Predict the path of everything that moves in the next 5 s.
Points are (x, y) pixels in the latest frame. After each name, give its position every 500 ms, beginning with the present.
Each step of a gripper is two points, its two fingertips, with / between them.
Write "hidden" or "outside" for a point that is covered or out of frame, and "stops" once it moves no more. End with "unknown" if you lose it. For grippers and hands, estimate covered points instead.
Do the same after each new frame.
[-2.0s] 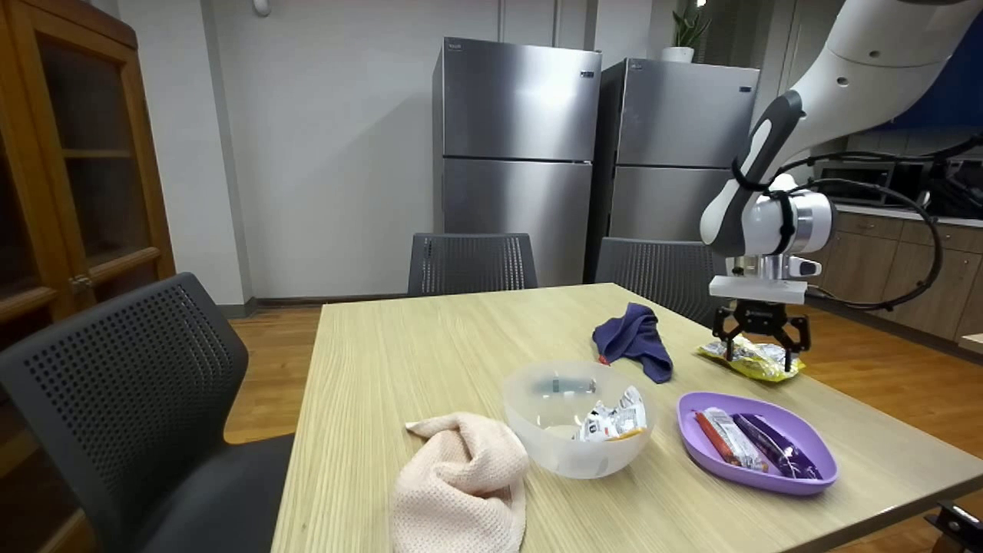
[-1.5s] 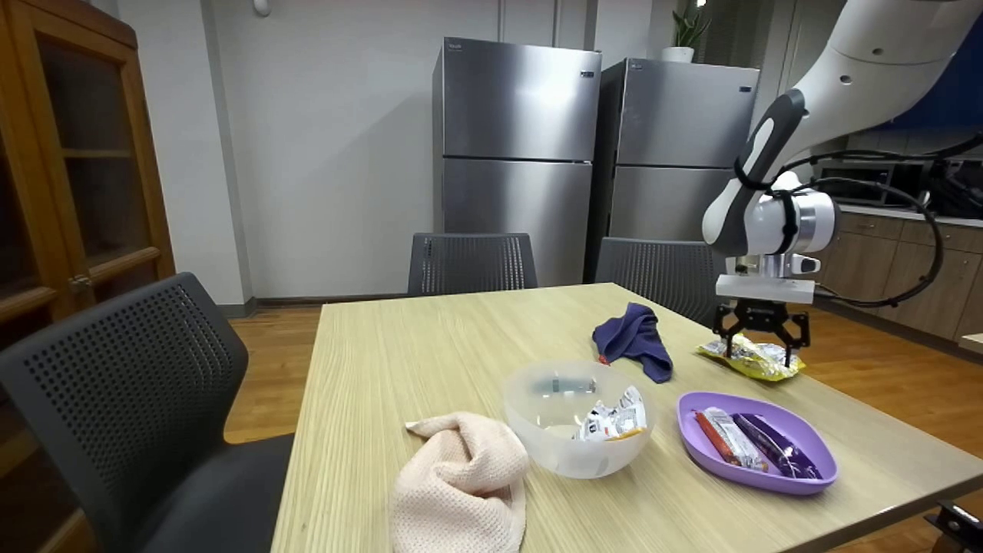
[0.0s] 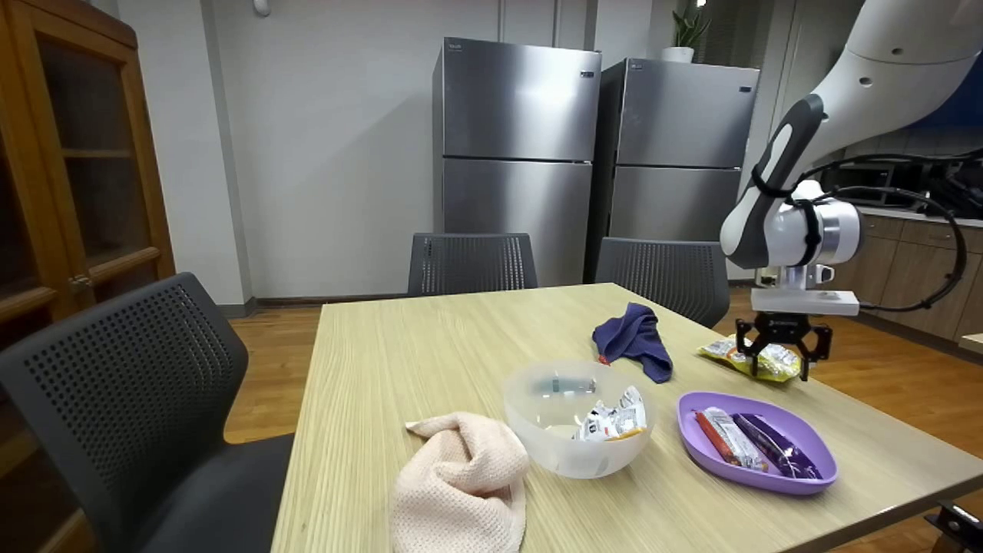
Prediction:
yellow snack bag: (751, 358) (747, 354) (743, 350) (738, 344) (729, 327) (720, 310) (692, 289) (653, 272) (626, 277) (612, 302) (600, 325)
gripper: (803, 378)/(757, 375) (785, 383)/(770, 382) (776, 383)/(776, 383) (781, 355)/(780, 355) (786, 317)/(785, 316) (764, 300)/(763, 300) (725, 278)/(724, 278) (683, 254)/(683, 254) (660, 257)/(660, 257) (651, 277)/(650, 277) (639, 307)/(638, 307)

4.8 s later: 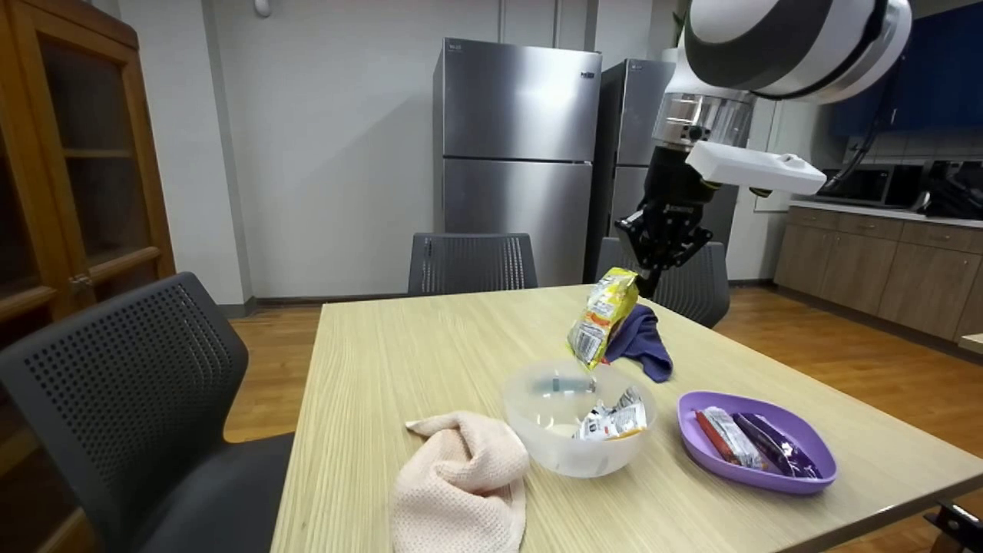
yellow snack bag: (604, 316) (594, 338) (585, 360) (578, 385) (587, 394) stops
gripper: (643, 294)/(643, 294) (634, 322)/(633, 323) (632, 346)/(631, 346) (614, 350)/(611, 351) (625, 336)/(591, 341) (650, 308)/(596, 311) (651, 307)/(597, 310) (651, 307)/(597, 310) (657, 309)/(600, 310) (631, 313)/(575, 310) (609, 324)/(556, 322)

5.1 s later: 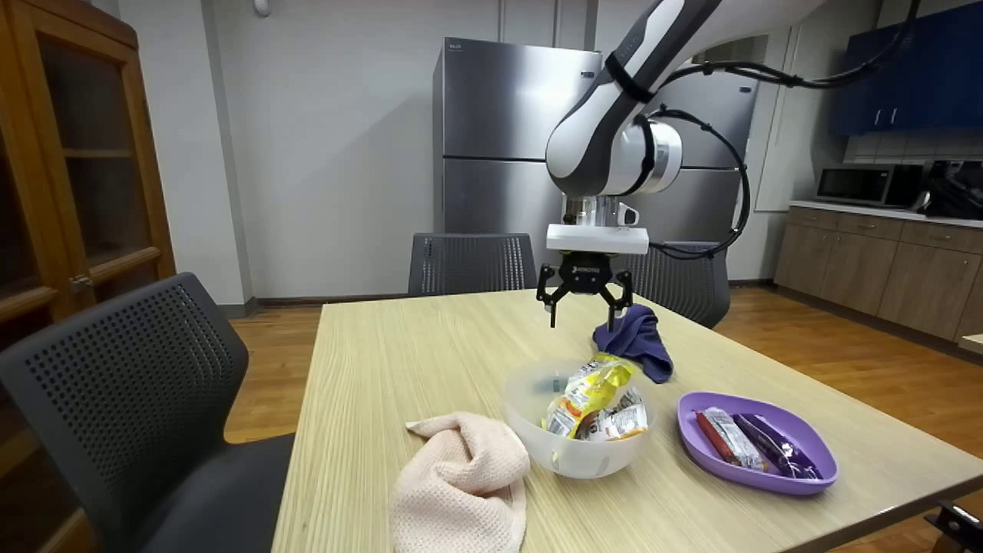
green and white snack bar: (564, 386) (564, 386) (564, 386) (564, 386) (564, 386) (564, 386) (566, 373) (570, 355) (605, 346) (650, 354) (687, 368)
gripper: (607, 329)/(555, 326) (607, 350)/(555, 343) (604, 363)/(556, 352) (594, 372)/(550, 359) (587, 381)/(546, 367) (581, 386)/(549, 374) (573, 384)/(557, 378) (579, 360)/(562, 354) (615, 348)/(596, 342) (669, 359)/(646, 354) (706, 369)/(680, 365)

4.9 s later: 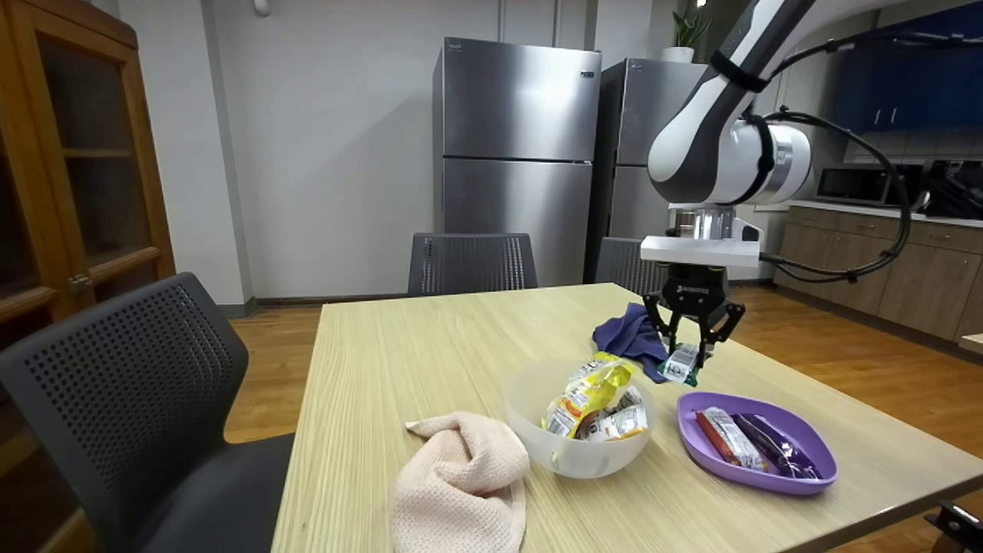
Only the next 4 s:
green and white snack bar: (682, 363) (698, 384) (692, 404) (690, 412) stops
gripper: (699, 366)/(674, 361) (714, 384)/(687, 380) (706, 404)/(680, 401) (703, 409)/(675, 407) (731, 392)/(671, 388) (751, 352)/(687, 346) (747, 324)/(683, 321) (736, 314)/(671, 313) (739, 304)/(673, 304)

